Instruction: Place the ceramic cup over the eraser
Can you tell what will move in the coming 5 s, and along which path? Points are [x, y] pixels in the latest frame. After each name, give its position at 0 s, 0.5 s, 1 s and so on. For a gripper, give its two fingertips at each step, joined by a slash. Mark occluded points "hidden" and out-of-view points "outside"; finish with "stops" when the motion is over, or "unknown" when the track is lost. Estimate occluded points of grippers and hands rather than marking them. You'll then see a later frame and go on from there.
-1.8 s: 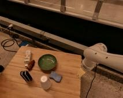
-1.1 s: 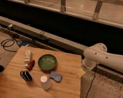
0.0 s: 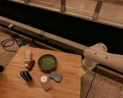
robot's right gripper: [78, 76]/[88, 66] [78, 75]/[87, 65] [68, 75]/[75, 64] [54, 76]/[60, 63] [55, 76]/[61, 63] [52, 78]/[57, 65] [48, 83]/[52, 69] [45, 85]/[49, 72] [44, 86]/[47, 73] [43, 86]/[46, 73] [39, 89]/[42, 76]

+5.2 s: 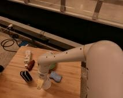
white cup: [45, 83] [46, 83] [47, 83] [48, 83] [49, 82] stops
robot's right gripper: [38, 88]/[41, 77] [40, 84]/[40, 80] [40, 82]/[40, 81] [39, 83]/[40, 81] [39, 87]/[41, 77] [39, 88]/[41, 73] [39, 88]/[41, 72] [43, 87]/[44, 73] [48, 85]/[50, 72] [47, 87]/[49, 74] [46, 86]/[48, 77]

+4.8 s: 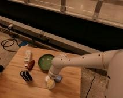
white cup: [50, 82] [49, 82] [48, 80] [47, 77] [46, 67] [44, 62] [41, 60] [37, 58] [31, 60] [27, 63] [25, 66]
robot's right gripper: [47, 88]/[48, 75] [46, 84]/[47, 79] [45, 79]/[45, 79] [44, 76]/[44, 75] [44, 67]/[44, 66] [39, 58]/[39, 57] [38, 57]/[38, 57] [34, 57]/[34, 56] [29, 58]/[29, 57] [22, 63]/[22, 62] [17, 68]/[17, 67]

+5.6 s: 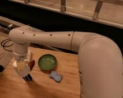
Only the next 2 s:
white cup: [21, 69] [20, 69] [22, 70] [22, 71] [22, 72]
robot's right gripper: [17, 68]/[17, 67] [16, 68]/[16, 67] [18, 68]/[18, 68] [18, 70]/[18, 69] [18, 71]/[18, 70]

